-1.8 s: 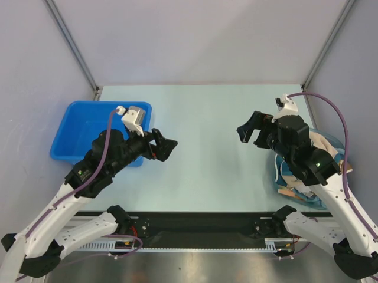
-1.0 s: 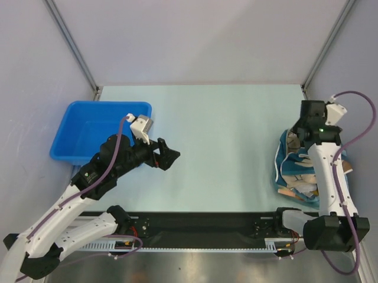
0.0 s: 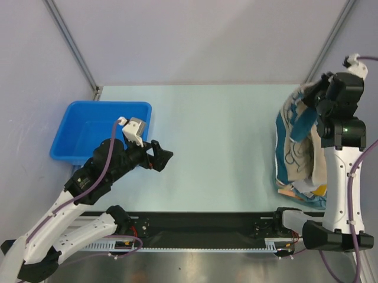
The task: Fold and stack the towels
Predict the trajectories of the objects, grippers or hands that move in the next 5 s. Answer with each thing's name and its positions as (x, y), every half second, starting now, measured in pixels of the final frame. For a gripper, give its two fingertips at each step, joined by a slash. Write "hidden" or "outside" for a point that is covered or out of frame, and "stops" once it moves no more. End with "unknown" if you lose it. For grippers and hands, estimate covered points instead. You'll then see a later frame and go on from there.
teal and beige Doraemon towel: (300, 140) (222, 143) (220, 156) (219, 167) (219, 167) (219, 167) (219, 167) (217, 167) (215, 164) (212, 162) (210, 162)
robot's left gripper: (153, 145)/(173, 152) (141, 138)/(163, 139) (154, 140)/(174, 143) (186, 136)/(201, 139) (198, 136)/(208, 139) (201, 140)/(209, 143) (205, 146)/(207, 146) (194, 142)/(194, 142) (177, 136)/(177, 136) (173, 144)/(173, 144) (169, 143)/(169, 143)
robot's right gripper: (308, 89)/(308, 89) (221, 138)/(221, 138) (230, 152)/(241, 153) (225, 167)/(232, 167) (223, 156)/(223, 156) (225, 155)/(225, 155) (225, 154)/(225, 154) (225, 144)/(235, 145) (239, 168)/(248, 172) (242, 165)/(248, 168) (232, 159)/(232, 160)

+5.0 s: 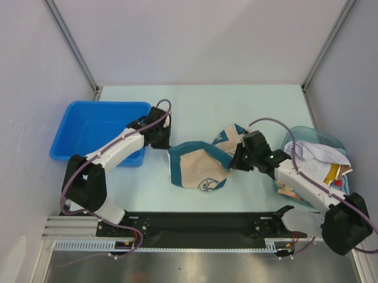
teal and beige Doraemon towel: (210, 162) (211, 162) (211, 162) (211, 161) (209, 160) (203, 146) (193, 139) (199, 132) (206, 118) (214, 106) (217, 137)
robot's left gripper: (168, 148)/(168, 148) (164, 161)/(164, 161) (164, 161)/(164, 161) (165, 161)/(165, 161) (167, 155)/(167, 155) (148, 87)/(148, 87) (132, 99)/(132, 99) (152, 41)/(152, 41) (169, 48)/(169, 48) (155, 65)/(155, 65) (129, 77)/(129, 77)
robot's right gripper: (231, 165)/(232, 165) (232, 155)/(240, 157) (227, 160)/(234, 161) (226, 166)/(233, 166) (228, 160)/(228, 160) (254, 101)/(254, 101) (298, 106)/(298, 106) (278, 39)/(278, 39) (248, 46)/(248, 46) (274, 67)/(274, 67) (318, 90)/(318, 90)

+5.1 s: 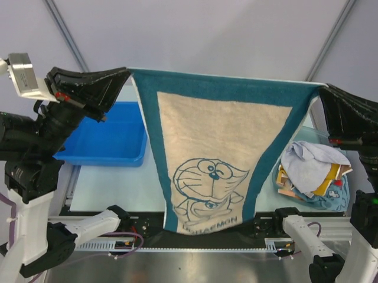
teal and beige Doraemon towel: (217, 144) (214, 147) (214, 142) (213, 136) (213, 135) (213, 138) (213, 140) (213, 142) stops
robot's left gripper: (131, 66)/(131, 66) (171, 46)/(171, 46) (175, 51)/(175, 51) (177, 81)/(177, 81) (173, 105)/(173, 105) (174, 130)/(174, 130) (176, 143)/(176, 143) (175, 152)/(175, 152) (168, 159)/(180, 161) (172, 162)/(181, 162) (172, 167)/(180, 166)
robot's right gripper: (324, 79)/(324, 79) (260, 42)/(260, 42) (252, 50)/(252, 50) (248, 86)/(248, 86) (255, 99)/(255, 99) (252, 129)/(252, 129) (251, 146)/(251, 146) (251, 159)/(252, 159) (248, 161)/(254, 163) (247, 166)/(253, 170) (249, 170)/(253, 172)

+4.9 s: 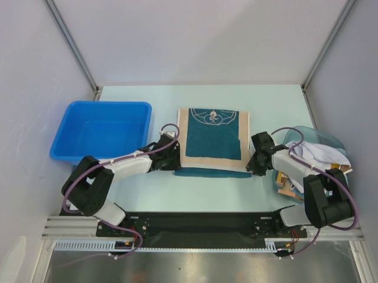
robot's left gripper: (171, 167)/(180, 166) (173, 166)/(178, 166) (176, 166)/(176, 166) (171, 164)/(178, 164) (174, 165)/(178, 164) (174, 164)/(178, 164) (177, 162)/(177, 162) (175, 160)/(175, 160) (174, 170)/(174, 170) (174, 167)/(174, 167) (175, 179)/(175, 179)
robot's right gripper: (249, 170)/(253, 173) (250, 170)/(252, 171) (249, 170)/(251, 171) (249, 168)/(253, 170) (251, 169)/(251, 169) (251, 169)/(251, 169) (251, 168)/(251, 168) (252, 162)/(252, 162) (252, 171)/(252, 171) (255, 168)/(255, 168) (254, 175)/(254, 175)

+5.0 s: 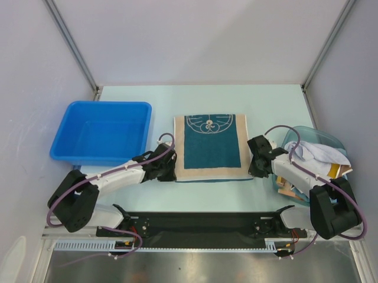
robot's left gripper: (175, 179)/(175, 179) (176, 174)/(176, 174) (176, 182)/(176, 182) (169, 181)/(173, 181) (178, 132)/(188, 133) (183, 123)/(189, 124) (176, 120)/(182, 121) (175, 117)/(183, 119) stops
robot's right gripper: (254, 175)/(254, 175) (256, 169)/(256, 169) (256, 178)/(256, 178) (256, 177)/(260, 179) (241, 137)/(245, 138) (239, 119)/(242, 120) (240, 119)/(244, 120) (241, 115)/(248, 115) (241, 118)/(246, 118) stops

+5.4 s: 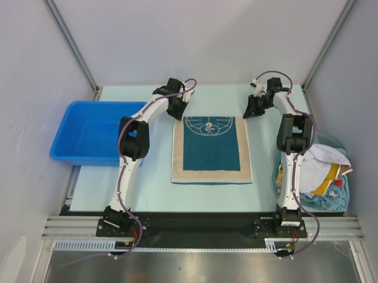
teal and beige Doraemon towel: (211, 150) (211, 150) (211, 150) (211, 148) (211, 143) (211, 150) (212, 156) (213, 160) stops
robot's left gripper: (178, 119)/(180, 120) (174, 116)/(182, 120) (176, 117)/(178, 119) (178, 115)/(178, 115) (176, 108)/(176, 108) (173, 126)/(173, 126) (175, 148)/(175, 148) (174, 163)/(174, 163) (174, 168)/(174, 168) (163, 164)/(172, 168) (167, 174)/(175, 176)
robot's right gripper: (244, 118)/(245, 118) (245, 118)/(245, 118) (245, 118)/(245, 118) (246, 116)/(246, 116) (250, 107)/(250, 107) (253, 122)/(253, 122) (257, 146)/(257, 146) (257, 161)/(257, 161) (256, 169)/(256, 169) (255, 165)/(259, 167) (250, 174)/(252, 176)

